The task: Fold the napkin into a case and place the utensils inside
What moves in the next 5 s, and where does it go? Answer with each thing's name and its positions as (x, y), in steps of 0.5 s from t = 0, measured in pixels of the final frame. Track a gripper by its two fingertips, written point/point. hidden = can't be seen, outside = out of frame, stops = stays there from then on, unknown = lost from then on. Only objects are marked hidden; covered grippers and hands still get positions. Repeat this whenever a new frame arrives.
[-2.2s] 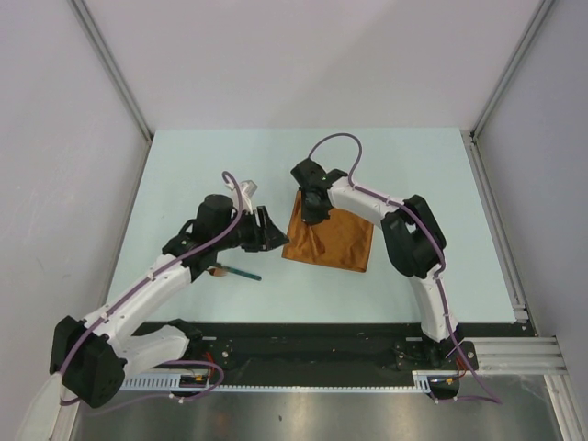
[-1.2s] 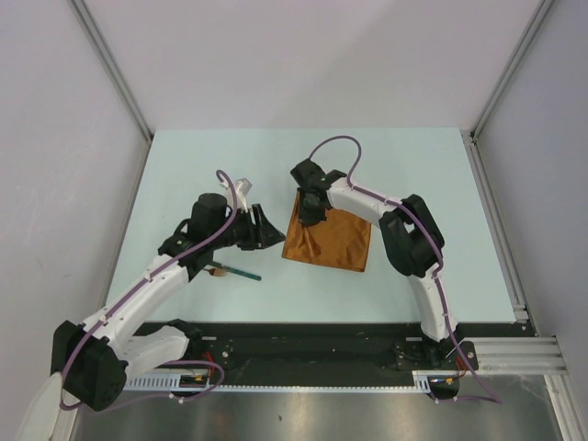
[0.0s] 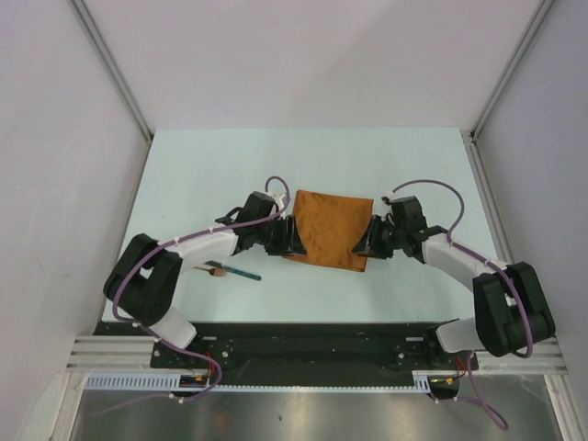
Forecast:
robot's left gripper: (295, 253)/(305, 252) (295, 253)/(305, 251) (291, 248)/(303, 246) (309, 206)/(317, 203) (302, 200)/(311, 195) (292, 197)/(305, 194) (307, 211)/(307, 211) (303, 204)/(303, 204) (298, 201)/(300, 200) (299, 197)/(303, 197) (289, 220)/(294, 220)
robot's right gripper: (353, 251)/(357, 253) (356, 261)/(357, 261) (356, 259)/(360, 262) (365, 208)/(368, 211) (369, 197)/(374, 202) (371, 240)/(382, 248) (367, 249)/(370, 251) (358, 265)/(358, 265) (362, 255)/(370, 260) (362, 268)/(368, 272) (361, 267)/(362, 268)

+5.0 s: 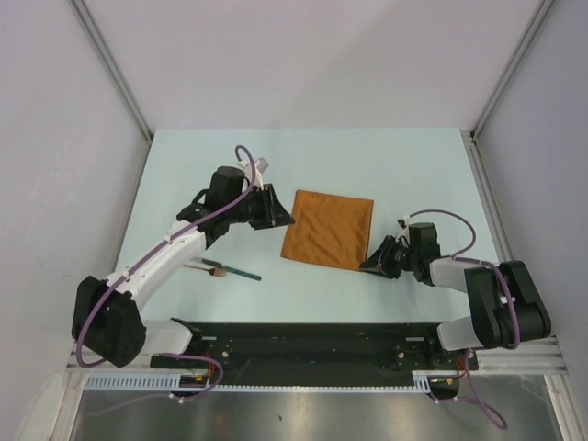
orange cloth napkin: (331, 231) (333, 223) (340, 206) (342, 204) (342, 204) (342, 208) (343, 228) (344, 245) stops
robot's left gripper: (289, 222)/(294, 221) (294, 206)/(303, 205) (296, 204)/(313, 201) (283, 207)/(302, 205) (288, 210)/(299, 208) (296, 214)/(296, 213) (326, 279)/(326, 279) (328, 286)/(328, 286) stops
robot's right gripper: (361, 266)/(363, 268) (383, 251)/(383, 251) (388, 186)/(392, 187) (391, 216)/(401, 221) (377, 239)/(384, 243) (374, 241)/(382, 245) (393, 251)/(402, 256) (394, 256)/(403, 260) (392, 253)/(397, 256) stops

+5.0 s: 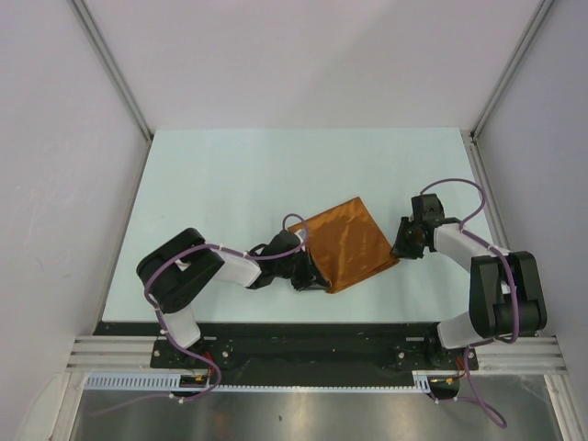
robot's left gripper: (329, 286)/(329, 286) (329, 286)/(329, 286) (329, 286)/(329, 286) (317, 288)/(327, 284) (286, 262)/(296, 258) (277, 254)/(285, 250) (277, 256)/(286, 252) (284, 248)/(293, 244) (306, 225)/(318, 222) (295, 227)/(308, 225) (300, 227)/(302, 227)
robot's right gripper: (392, 253)/(396, 255) (391, 252)/(397, 254) (392, 253)/(394, 253) (392, 246)/(392, 246) (353, 229)/(353, 229) (311, 227)/(311, 227) (303, 225)/(303, 225) (294, 215)/(300, 216) (351, 198)/(353, 199) (349, 203)/(351, 204) (349, 204)/(350, 204)

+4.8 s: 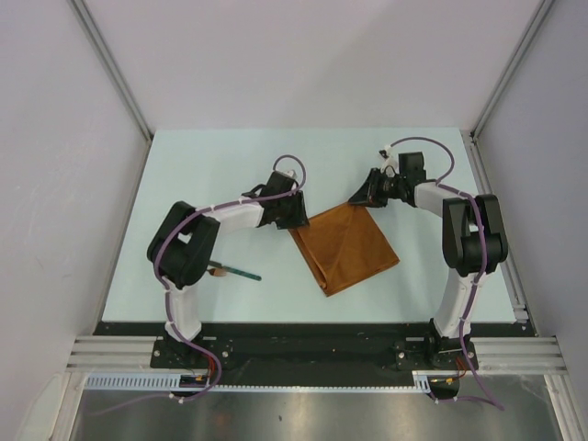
robot's left gripper: (297, 226)/(308, 225) (299, 225)/(299, 225) (298, 222)/(298, 222) (298, 223)/(298, 223) (297, 224)/(297, 224) (297, 224)/(297, 224) (297, 224)/(297, 224) (292, 221)/(295, 221) (283, 223)/(300, 219) (283, 232)/(299, 225) (283, 237)/(302, 228)
robot's right gripper: (349, 202)/(351, 202) (349, 207)/(349, 208) (347, 204)/(348, 205) (346, 205)/(349, 207) (322, 272)/(324, 272) (326, 280)/(327, 281) (321, 288)/(323, 288) (319, 276)/(326, 275) (313, 276)/(323, 272) (319, 287)/(329, 281) (320, 283)/(322, 282)

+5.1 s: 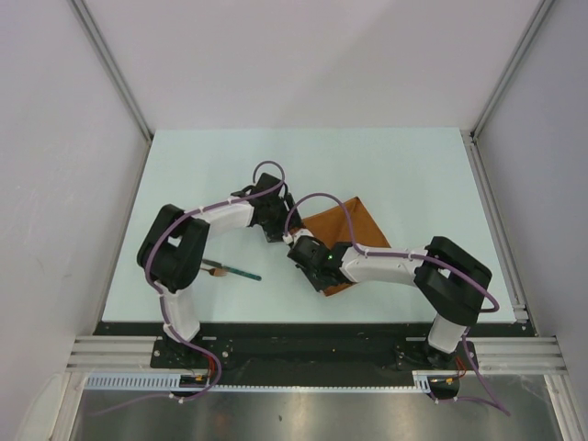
orange cloth napkin: (344, 245) (344, 245) (344, 245) (345, 244) (345, 243) (342, 243) (334, 244) (285, 244) (273, 247) (280, 251) (308, 255)
robot's left gripper: (287, 239)/(304, 229) (292, 238)/(305, 230) (288, 240)/(302, 232) (295, 240)/(307, 231) (296, 238)/(305, 232) (297, 235)/(297, 235) (295, 229)/(295, 229) (261, 204)/(261, 204) (228, 179)/(228, 179) (309, 212)/(309, 212) (349, 223)/(349, 223)
robot's right gripper: (322, 282)/(322, 282) (323, 282)/(323, 282) (324, 279)/(324, 279) (324, 277)/(324, 277) (324, 276)/(324, 276) (322, 274)/(322, 274) (318, 277)/(318, 277) (270, 267)/(270, 267) (225, 252)/(225, 252) (311, 266)/(311, 266) (343, 276)/(343, 276)

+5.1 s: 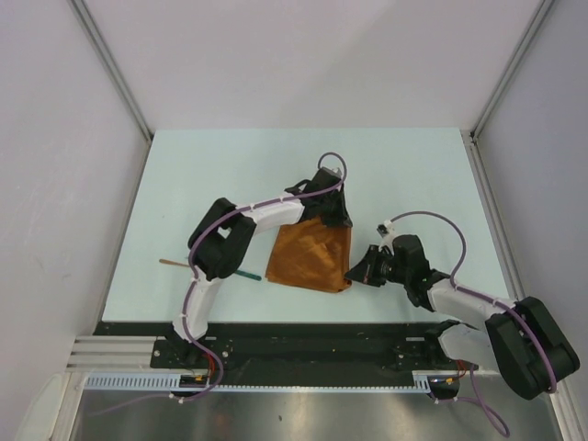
orange cloth napkin: (311, 255) (321, 254) (322, 254) stops
robot's left gripper: (350, 223)/(350, 223) (354, 215)/(365, 213) (339, 208)/(358, 209) (340, 273)/(360, 281) (341, 283)/(359, 291) (343, 290)/(357, 296) (349, 295)/(352, 296) (362, 289)/(362, 289) (349, 286)/(367, 294) (318, 218)/(326, 217) (313, 222)/(316, 221)
robot's right gripper: (345, 276)/(345, 276) (355, 286)/(360, 288) (371, 269)/(382, 275) (372, 238)/(381, 242) (367, 233)/(375, 237) (365, 230)/(371, 234) (364, 227)/(370, 230) (366, 225)/(369, 226) (360, 217)/(374, 224) (370, 224)/(394, 233) (351, 271)/(351, 271)

